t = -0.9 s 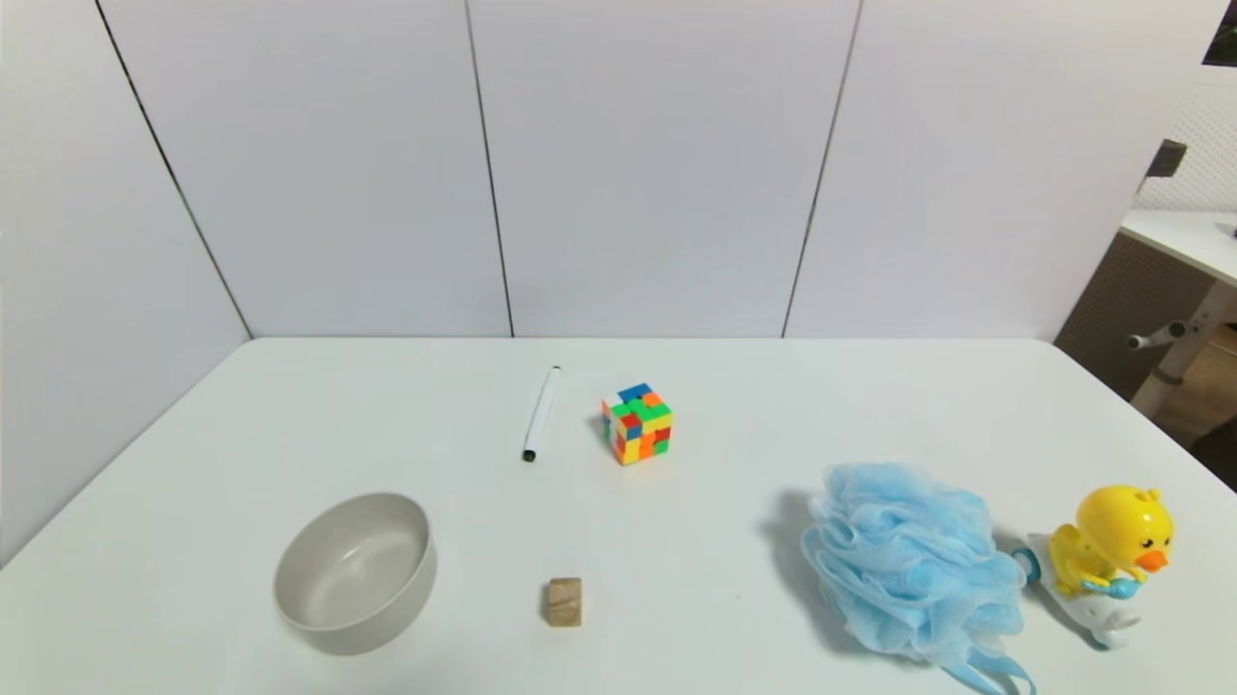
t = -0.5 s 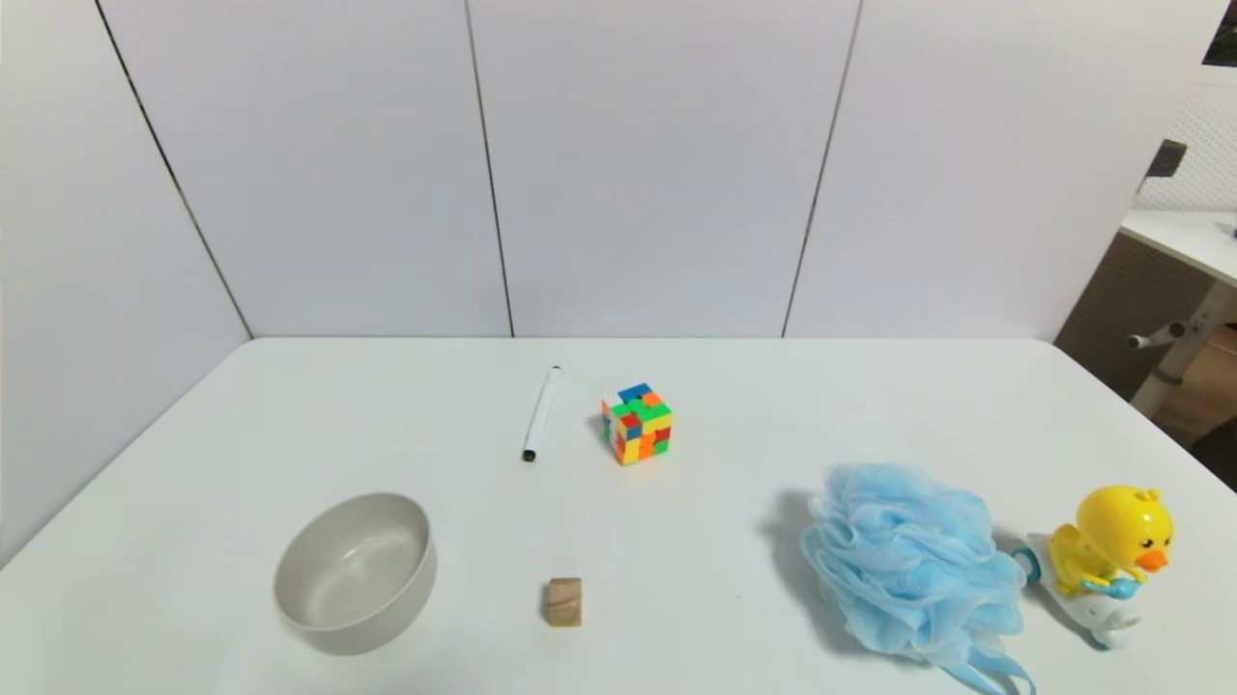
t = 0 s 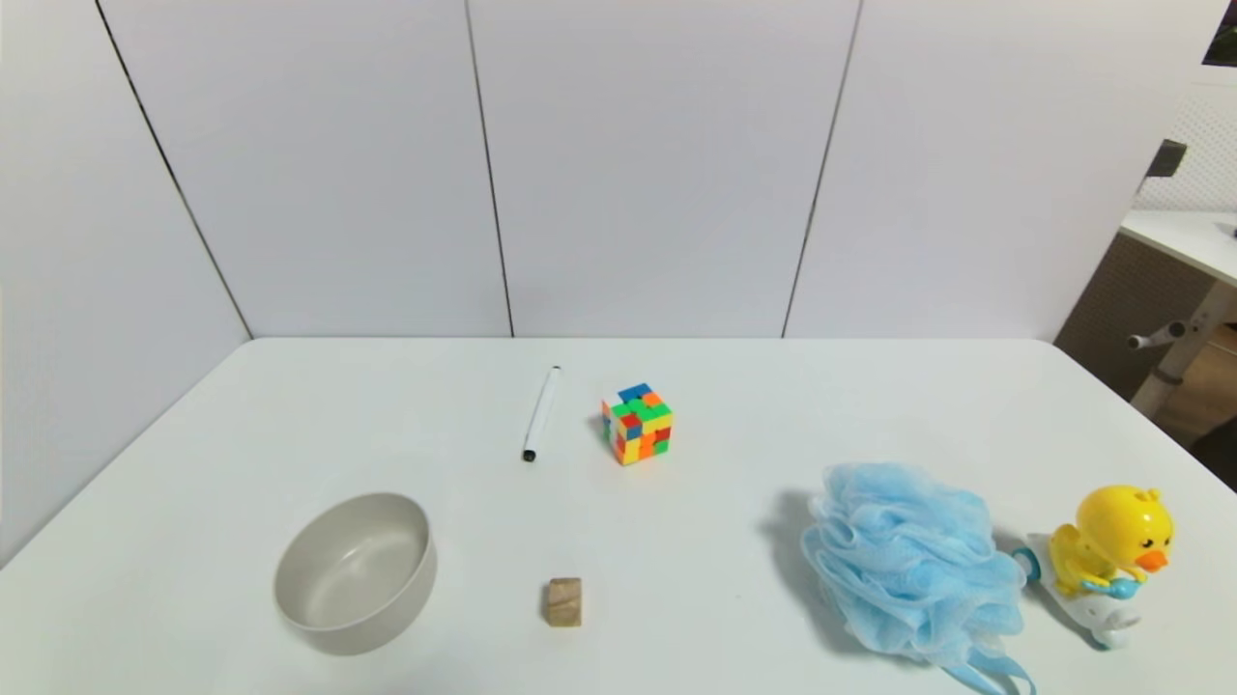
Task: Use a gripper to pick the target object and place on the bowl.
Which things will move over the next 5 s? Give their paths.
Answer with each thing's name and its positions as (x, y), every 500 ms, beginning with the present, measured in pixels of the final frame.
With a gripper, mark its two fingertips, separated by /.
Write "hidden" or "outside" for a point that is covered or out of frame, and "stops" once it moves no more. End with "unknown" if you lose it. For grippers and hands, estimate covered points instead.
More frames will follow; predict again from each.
small wooden block: (562, 602) (562, 602) (562, 602) (562, 602) (562, 602) (562, 602) (562, 602) (562, 602) (562, 602) (560, 592) (546, 538)
robot's left gripper: outside outside outside outside/(14, 374) (358, 141)/(463, 207) (612, 350)/(681, 457) (631, 470)/(660, 599) (589, 505)/(599, 624) (580, 520)/(588, 634) (581, 538)/(585, 623) (581, 560)/(583, 589)

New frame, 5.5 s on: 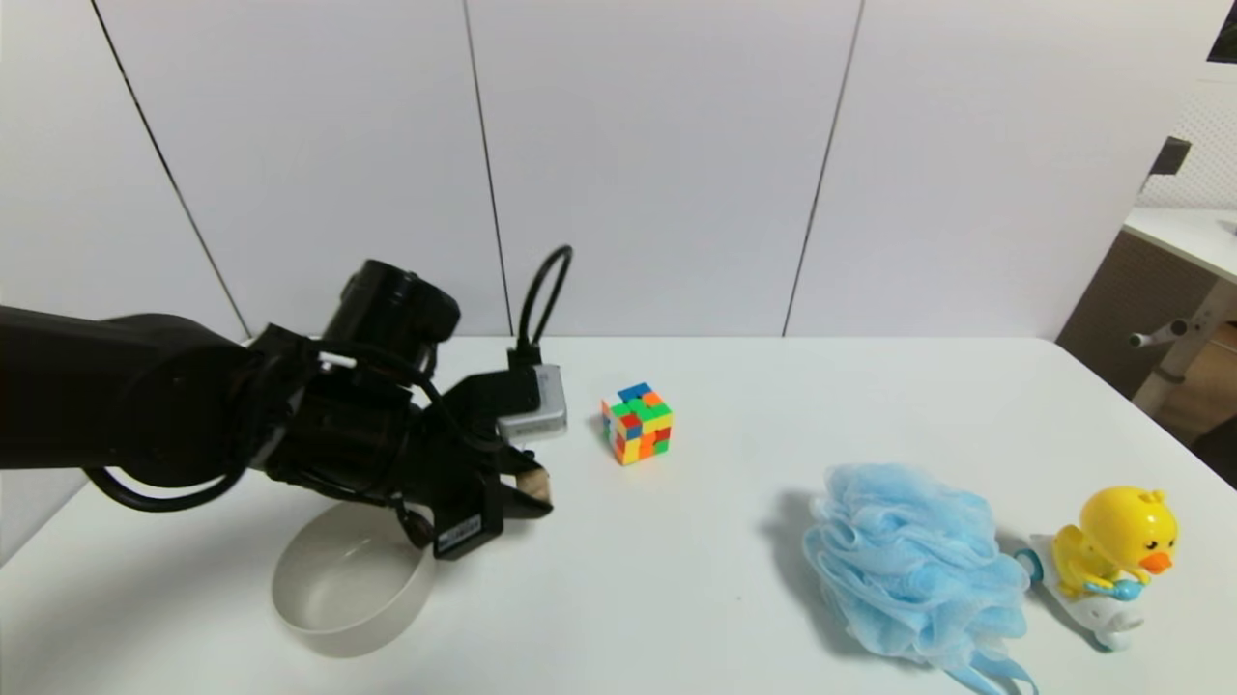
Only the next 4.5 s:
small wooden block: (534, 488) (403, 418) (354, 521) (352, 557) (354, 583) stops
robot's left gripper: (561, 473)/(564, 496) (425, 394)/(438, 411) (381, 491)/(392, 510) (380, 524)/(390, 544) (374, 485)/(409, 543) (272, 318)/(351, 362) (75, 504)/(192, 536) outside outside outside

